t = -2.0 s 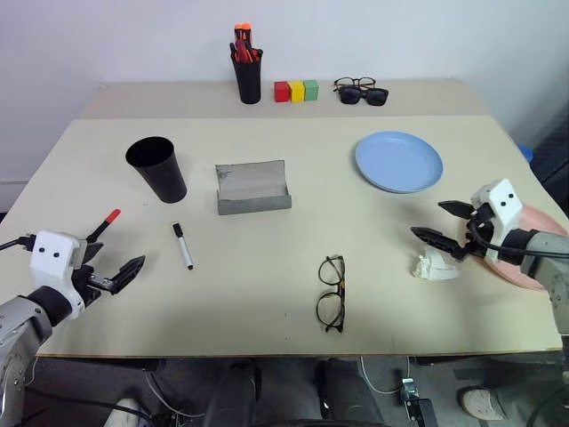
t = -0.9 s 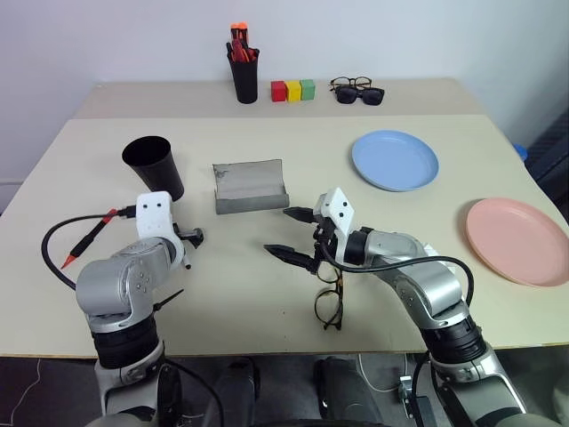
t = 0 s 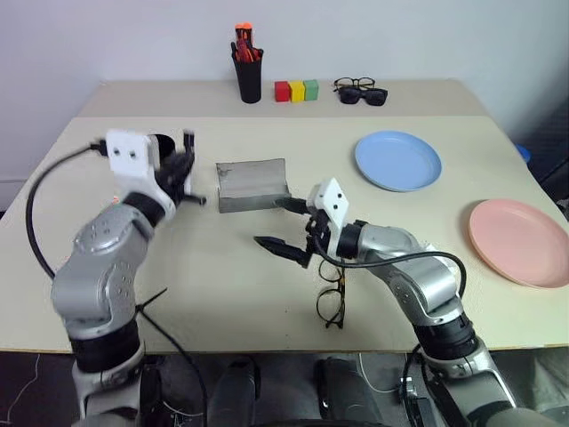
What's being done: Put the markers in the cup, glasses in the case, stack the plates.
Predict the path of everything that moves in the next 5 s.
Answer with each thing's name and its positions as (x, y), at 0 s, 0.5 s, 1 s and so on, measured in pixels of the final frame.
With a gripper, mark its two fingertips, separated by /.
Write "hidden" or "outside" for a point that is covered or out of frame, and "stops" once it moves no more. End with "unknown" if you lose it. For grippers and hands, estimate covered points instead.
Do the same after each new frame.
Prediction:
white marker with black cap: (188, 164) (135, 110) hidden (156, 172) (156, 172) (161, 169) (161, 169) (161, 169) hidden hidden hidden
black marker with red cap: hidden (90, 238) (90, 238) (80, 242) (80, 242) (59, 194) (105, 122) (138, 127) (153, 169) stops
gray glasses case: (252, 186) (252, 186) (252, 186) (242, 187) (242, 187) (246, 185) (246, 185) (246, 185) (246, 185) (248, 186) (254, 198)
blue plate: (398, 161) (398, 161) (398, 161) (385, 157) (385, 157) (390, 158) stops
crumpled white tissue: (435, 262) (435, 262) (435, 262) (423, 257) (423, 257) (428, 259) stops
left gripper: (192, 151)/(185, 150) (138, 101)/(132, 101) (157, 116)/(117, 119) (66, 156)/(12, 160) (92, 238)/(67, 237) (62, 185)/(55, 185) (109, 117)/(101, 117) (139, 101)/(120, 101) (190, 145)/(159, 136) (253, 207)/(235, 184) (258, 219)/(247, 199)
right gripper: (253, 238)/(275, 201) (221, 197)/(249, 161) (222, 207)/(249, 171) (223, 212)/(249, 173) (219, 215)/(244, 177) (223, 215)/(250, 179) (231, 190)/(261, 158) (237, 181)/(268, 151) (272, 196)/(298, 162) (321, 223)/(340, 184) (322, 247)/(342, 212)

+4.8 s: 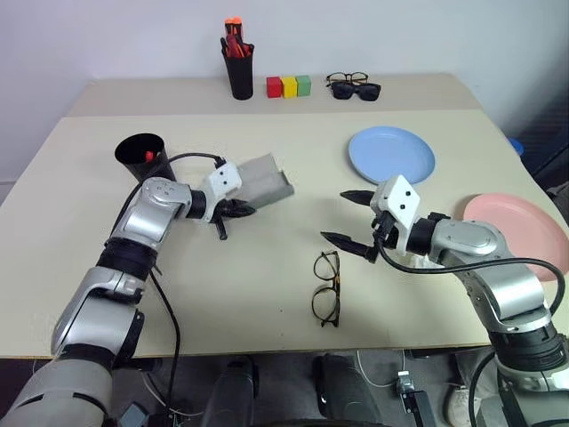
gray glasses case: (252, 187) (258, 216) (260, 233) (254, 232) (250, 233) (255, 233) (256, 233) (250, 240) (246, 262) stops
tortoiseshell eyeglasses: (326, 288) (329, 289) (331, 288) (311, 256) (257, 211) (257, 227) (255, 241) (249, 246) hidden hidden hidden
blue plate: (390, 156) (394, 157) (397, 158) (394, 157) (387, 156) (395, 157) (398, 157) (391, 155) (393, 156) (403, 153) (477, 166)
left gripper: (256, 210)/(242, 191) (262, 232)/(254, 211) (260, 243)/(254, 222) (238, 234)/(226, 217) (209, 223)/(193, 209) (229, 196)/(218, 188) (249, 180)/(241, 177) (259, 206)/(251, 203) (265, 256)/(258, 249) (279, 229)/(274, 226) (298, 219)/(293, 217)
right gripper: (320, 233)/(340, 194) (325, 268)/(345, 239) (329, 286)/(343, 270) (311, 252)/(315, 247) (259, 209)/(263, 201) (271, 231)/(277, 205) (294, 247)/(305, 209) (330, 238)/(350, 206) (351, 199)/(375, 181) (369, 186)/(380, 174) (438, 202)/(445, 189)

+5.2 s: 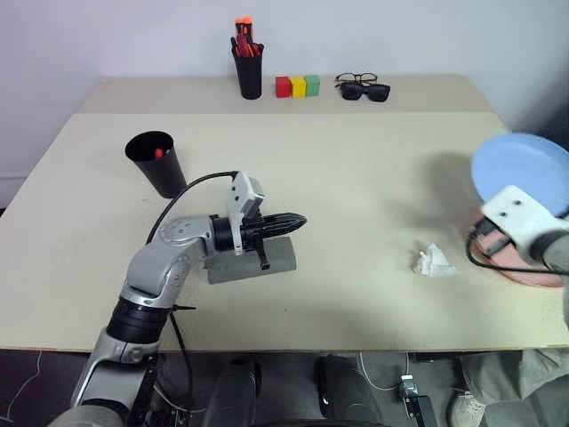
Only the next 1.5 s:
blue plate: (525, 176) (528, 243) stops
left gripper: (307, 220)/(302, 218) (304, 216)/(300, 214) (286, 209)/(282, 207) (265, 203)/(260, 201)
right gripper: (480, 216)/(487, 201) (443, 249)/(471, 231) (483, 237)/(498, 225) (526, 227)/(531, 220)

